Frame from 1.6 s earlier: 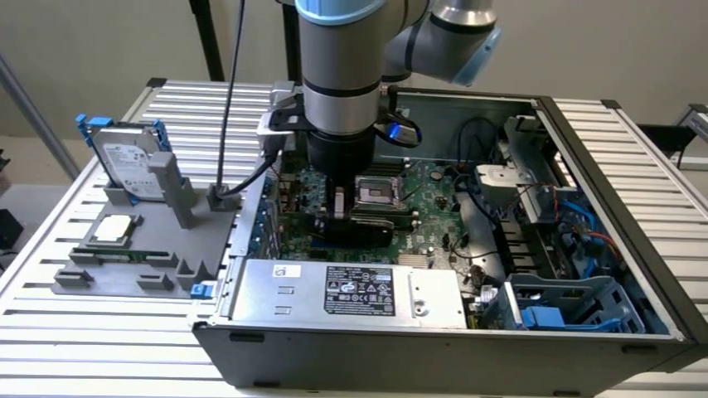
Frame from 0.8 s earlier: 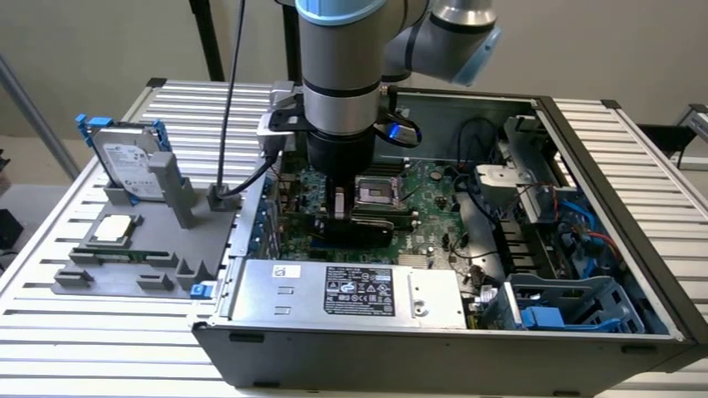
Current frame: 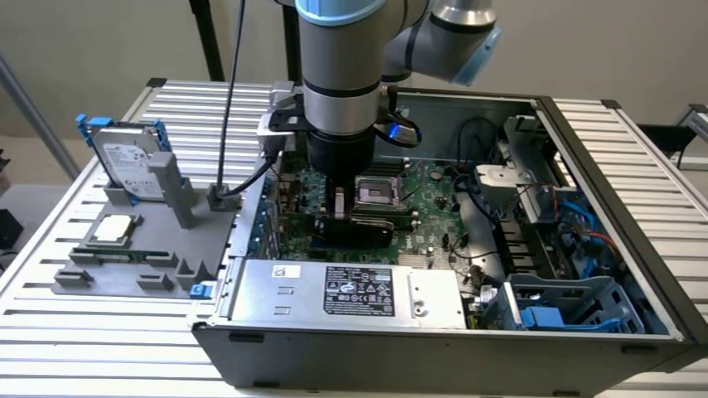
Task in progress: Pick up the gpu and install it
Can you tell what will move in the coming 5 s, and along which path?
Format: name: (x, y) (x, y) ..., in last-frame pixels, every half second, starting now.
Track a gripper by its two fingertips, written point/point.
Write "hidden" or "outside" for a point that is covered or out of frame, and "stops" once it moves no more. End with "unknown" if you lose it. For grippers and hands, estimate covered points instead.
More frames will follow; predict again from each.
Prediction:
gripper: (339, 228)/(339, 237) (339, 228)/(339, 237) (339, 227)/(339, 237) (339, 226)/(339, 236) (339, 226)/(339, 236) (339, 225)/(339, 237) (339, 222)/(339, 239) (339, 219)/(339, 239) (339, 214)/(339, 234) (340, 203)/(340, 222) (340, 205)/(340, 212)

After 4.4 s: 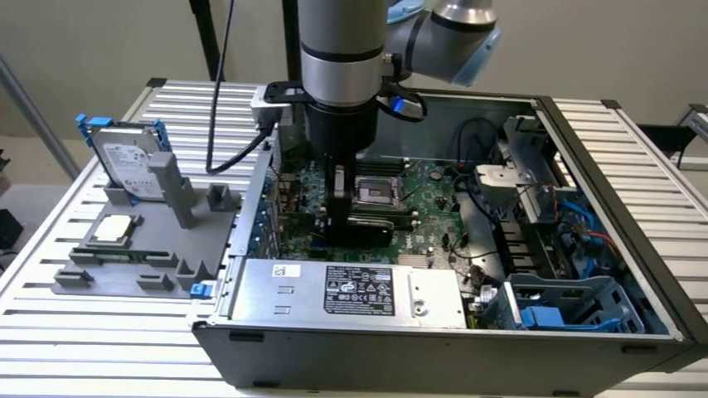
gripper: (340, 205)/(340, 225) (340, 204)/(340, 214) (339, 207)/(339, 208) (336, 210)/(336, 210) (335, 214)/(335, 214) (335, 216)/(335, 216) (335, 217)/(335, 218) (335, 213)/(335, 214) (335, 203)/(335, 203) (330, 202)/(330, 202) (321, 201)/(321, 202)

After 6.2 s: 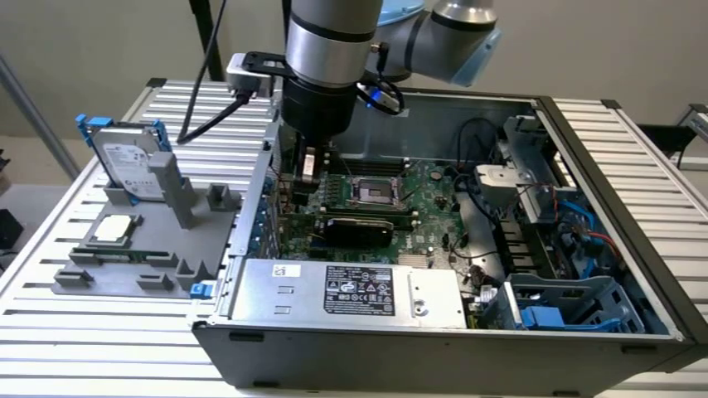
gripper: (301, 201)/(301, 201) (293, 201)/(293, 201) (288, 205)/(288, 205) (286, 206)/(286, 206) (286, 206)/(286, 206) (285, 204)/(285, 204) (284, 203)/(284, 203) (284, 201)/(284, 202) stops

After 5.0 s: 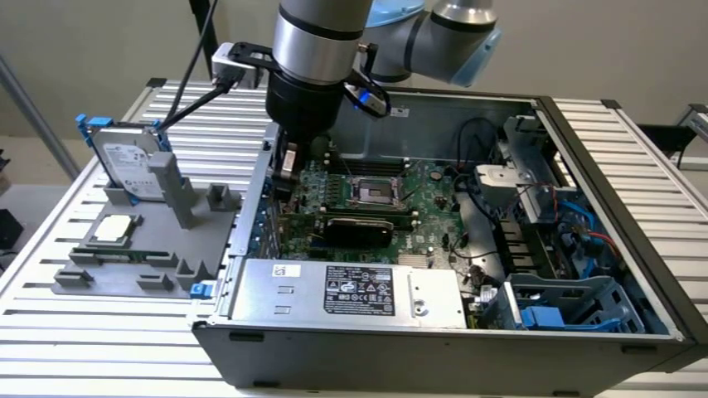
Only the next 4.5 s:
gripper: (282, 197)/(282, 197) (282, 196)/(282, 196) (282, 197)/(282, 197) (282, 199)/(281, 199) (281, 200)/(281, 201) (281, 198)/(281, 198) (286, 196)/(286, 196) (295, 197)/(295, 197) (307, 198)/(307, 198) (320, 199)/(319, 199)

